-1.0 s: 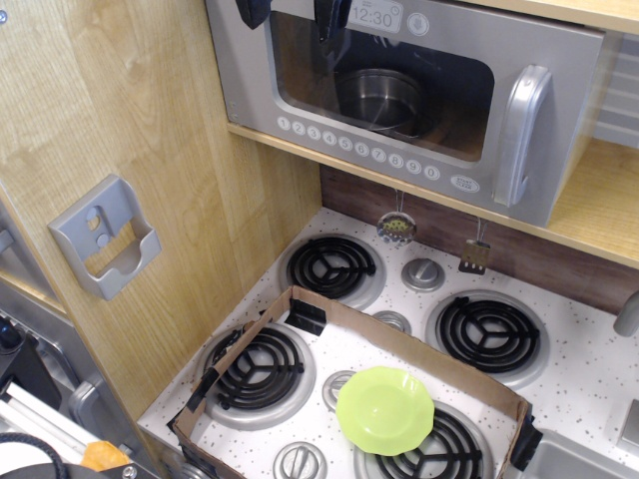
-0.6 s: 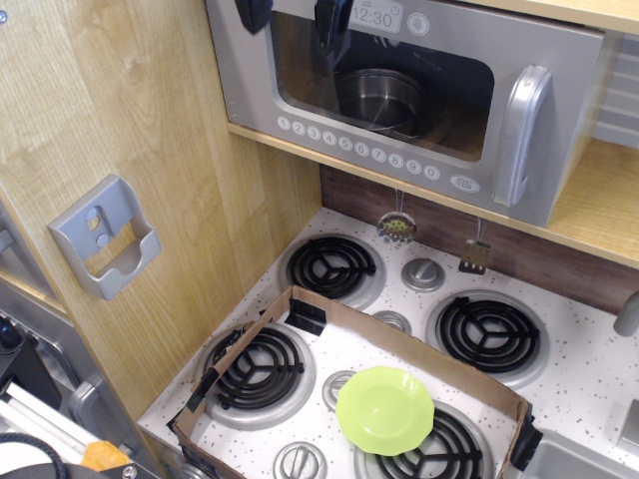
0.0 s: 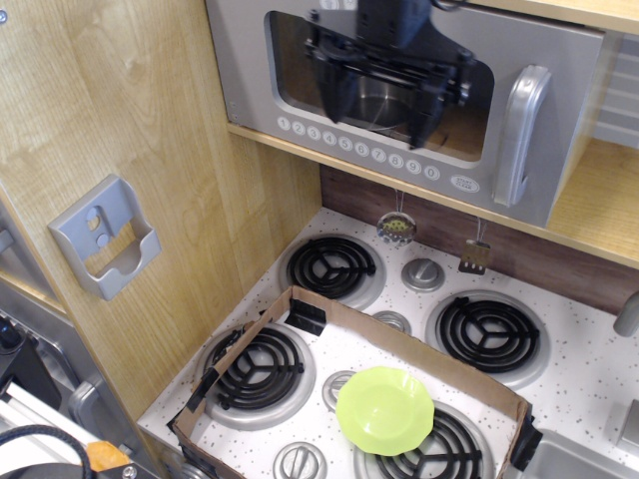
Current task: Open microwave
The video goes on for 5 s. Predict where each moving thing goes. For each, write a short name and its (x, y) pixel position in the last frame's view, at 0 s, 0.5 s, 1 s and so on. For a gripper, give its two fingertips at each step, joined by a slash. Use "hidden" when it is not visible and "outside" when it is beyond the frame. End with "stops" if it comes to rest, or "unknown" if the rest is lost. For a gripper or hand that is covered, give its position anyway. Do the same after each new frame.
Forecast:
gray microwave door: (393, 88) (393, 88) (393, 88) (393, 88) (379, 101) (360, 116) (342, 132) (337, 138) (347, 133) (335, 139) (268, 167)
black robot gripper: (334, 123)/(415, 149) (390, 144)/(476, 167) (459, 152)/(534, 173) (479, 143)/(530, 158) (478, 182)/(538, 190) (471, 233)/(549, 234) (464, 285)/(560, 279) (541, 256)/(636, 253) (522, 134)/(619, 149) (432, 180)/(517, 203) (334, 216)/(412, 240)

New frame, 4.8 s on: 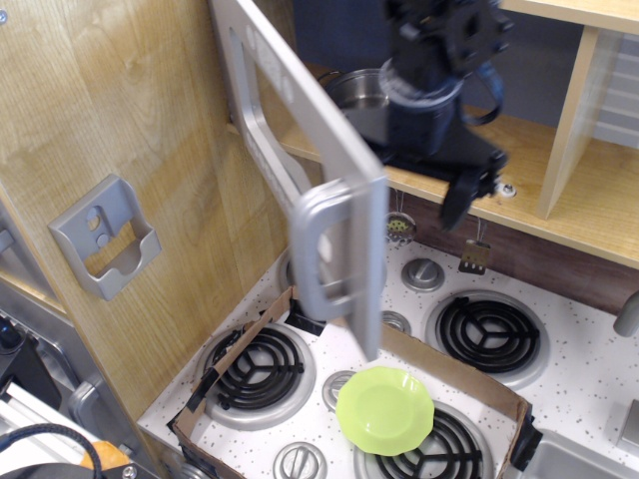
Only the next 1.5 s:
gray microwave door: (297, 160) (225, 178) (167, 189) (138, 188)
black robot gripper: (366, 205)/(446, 229) (286, 234)/(361, 258) (229, 251)/(301, 275) (211, 250)/(283, 273)

